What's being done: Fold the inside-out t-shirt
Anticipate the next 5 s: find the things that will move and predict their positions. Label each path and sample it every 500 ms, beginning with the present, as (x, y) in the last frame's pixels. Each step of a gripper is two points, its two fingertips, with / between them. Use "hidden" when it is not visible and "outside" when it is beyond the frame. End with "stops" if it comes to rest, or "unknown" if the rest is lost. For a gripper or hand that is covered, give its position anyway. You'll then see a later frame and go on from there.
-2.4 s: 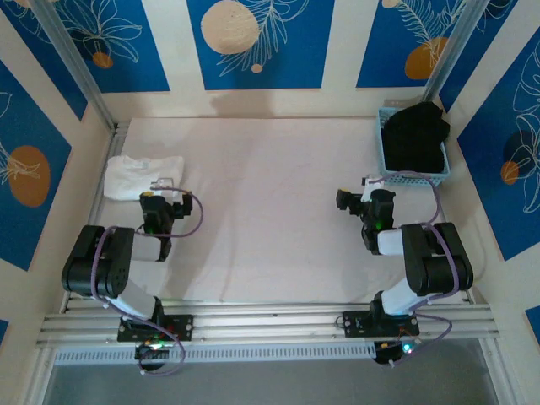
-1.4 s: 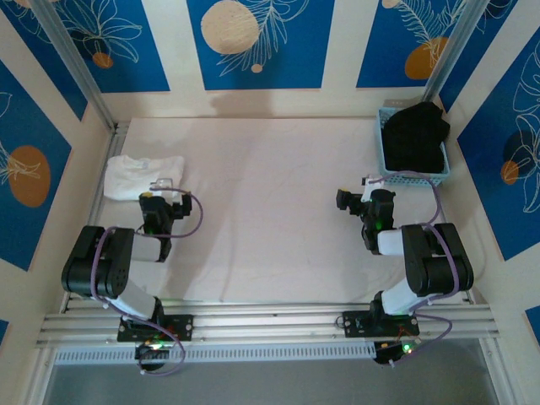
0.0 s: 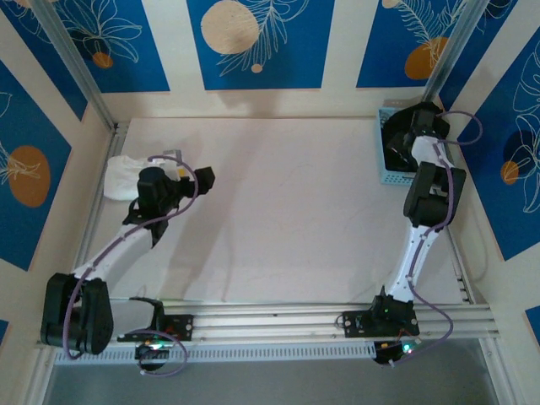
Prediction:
black t-shirt: (413, 139) (395, 132) (377, 125) (359, 118) (278, 184) (277, 189) (275, 194) stops
folded white t-shirt: (143, 178) (143, 178) (143, 178) (143, 178) (143, 178) (140, 177) (136, 177) (131, 176) stops
robot's left gripper: (185, 171)/(210, 169) (180, 176)/(206, 173) (181, 173)/(206, 170) (176, 178)/(201, 173) (163, 183)/(190, 174) (189, 171)/(214, 164) (180, 178)/(202, 168) (173, 175)/(193, 162) (196, 171)/(211, 161) (230, 203)/(242, 199) (242, 198)/(242, 198)
robot's right gripper: (394, 147)/(410, 159) (395, 141)/(397, 143) (412, 107)/(413, 109) (361, 78)/(363, 79) (274, 147)/(287, 148) (277, 172)/(297, 174) (286, 174)/(306, 176) (291, 173)/(311, 177) (304, 193)/(322, 198) (298, 217)/(310, 221) (303, 203)/(303, 203)

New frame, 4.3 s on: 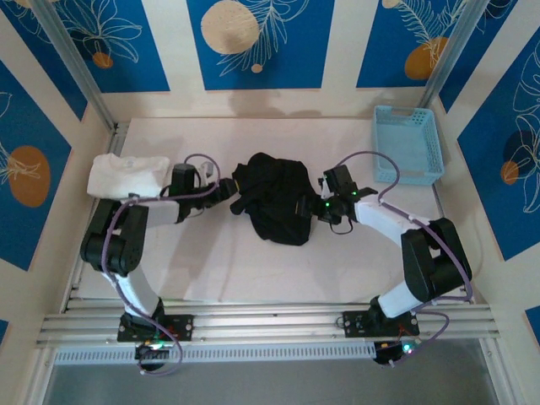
black t-shirt: (275, 196) (274, 195) (275, 182) (275, 178) (271, 180) (269, 194) (269, 219) (263, 198) (259, 185) stops
robot's left gripper: (225, 193)/(237, 186) (240, 202)/(244, 201) (224, 150)/(224, 150) (151, 100)/(151, 100) (140, 102)/(140, 102) (154, 121)/(154, 121) (37, 110)/(37, 110) (164, 79)/(164, 79) (180, 144)/(200, 139) (189, 200)/(209, 195) (171, 212)/(193, 203)
robot's right gripper: (300, 210)/(318, 214) (301, 214)/(303, 215) (323, 151)/(323, 151) (387, 100)/(387, 100) (410, 100)/(410, 100) (387, 112)/(387, 112) (489, 106)/(489, 106) (403, 50)/(403, 50) (340, 129)/(353, 132) (324, 205)/(338, 209) (320, 231)/(334, 234)

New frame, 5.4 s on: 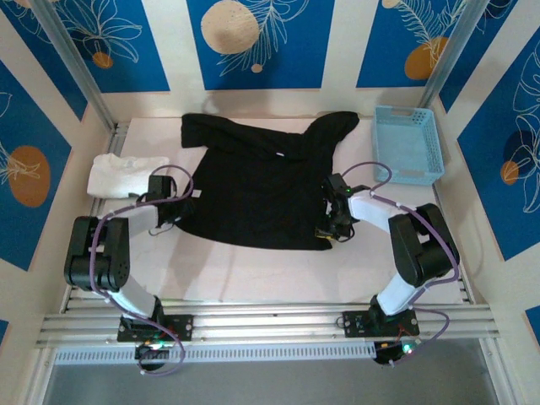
black t-shirt: (260, 184) (264, 171) (267, 161) (269, 152) (269, 150) (265, 163) (261, 176) stops
robot's left gripper: (178, 212)/(189, 207) (188, 205)/(188, 205) (145, 119)/(145, 119) (145, 87)/(145, 87) (124, 30)/(124, 30) (178, 167)/(178, 167) (200, 232)/(214, 230) (264, 234)/(274, 245) (290, 242)/(290, 242) (282, 223)/(282, 223) (281, 224)/(281, 224)
robot's right gripper: (321, 235)/(325, 235) (331, 198)/(331, 198) (371, 120)/(371, 120) (390, 88)/(390, 88) (390, 16)/(390, 16) (358, 131)/(358, 131) (333, 198)/(333, 198) (338, 192)/(339, 192) (338, 193)/(341, 194) (323, 199)/(336, 201) (297, 235)/(308, 238)

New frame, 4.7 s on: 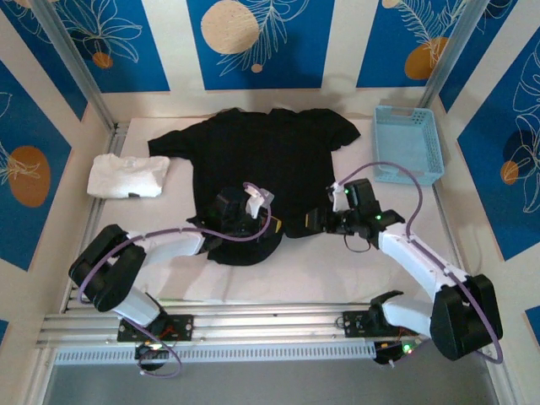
robot's left gripper: (280, 223)/(280, 223) (282, 223)/(282, 223) (281, 225)/(281, 225) (269, 226)/(273, 227) (273, 242)/(282, 252) (283, 248)/(283, 248) (284, 249)/(284, 249) (280, 249)/(280, 249) (271, 240)/(271, 240) (269, 228)/(269, 228) (271, 235)/(277, 240)
robot's right gripper: (308, 220)/(320, 221) (290, 237)/(301, 241) (291, 229)/(293, 230) (301, 225)/(301, 225) (314, 232)/(317, 233) (297, 240)/(309, 245) (292, 238)/(303, 246) (296, 232)/(301, 236) (301, 232)/(301, 232) (302, 229)/(308, 232) (306, 233)/(311, 234)

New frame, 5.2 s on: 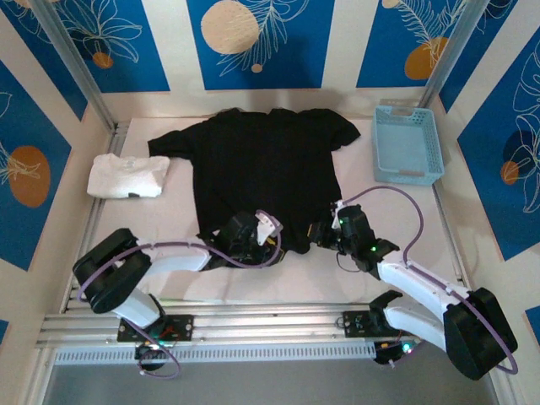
black t-shirt: (262, 181) (262, 181) (262, 180) (262, 179) (262, 177) (262, 174) (262, 169) stops
robot's left gripper: (274, 245)/(282, 252) (279, 249)/(280, 250) (279, 239)/(279, 239) (267, 220)/(267, 220) (258, 199)/(258, 199) (257, 190)/(257, 190) (266, 177)/(266, 177) (278, 178)/(278, 178) (251, 181)/(262, 187) (245, 201)/(261, 207) (256, 195)/(260, 197)
robot's right gripper: (311, 229)/(316, 231) (314, 231)/(318, 233) (310, 230)/(320, 231) (284, 249)/(295, 240) (263, 236)/(269, 227) (266, 211)/(273, 205) (260, 190)/(269, 182) (261, 178)/(273, 168) (261, 181)/(274, 172) stops

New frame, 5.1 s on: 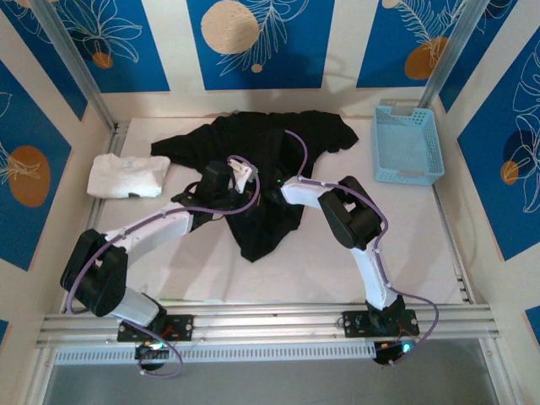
black t-shirt: (262, 167) (265, 161) (264, 155) (260, 158) (250, 170) (255, 178) (265, 177) (251, 178) (241, 179) (234, 186) (231, 196)
robot's left gripper: (258, 195)/(258, 195) (260, 164)/(260, 164) (272, 142)/(272, 142) (273, 146)/(273, 146) (246, 136)/(246, 136) (223, 137)/(223, 137) (213, 143)/(213, 143) (181, 121)/(181, 121) (170, 128)/(170, 128) (156, 145)/(156, 145) (197, 169)/(197, 169)
robot's right gripper: (263, 183)/(276, 174) (260, 186)/(275, 174) (251, 181)/(270, 167) (260, 180)/(280, 165) (272, 184)/(282, 177) (277, 191)/(277, 191) (263, 192)/(263, 192) (257, 204)/(257, 204) (254, 207)/(254, 207) (270, 188)/(270, 188) (255, 180)/(255, 180)

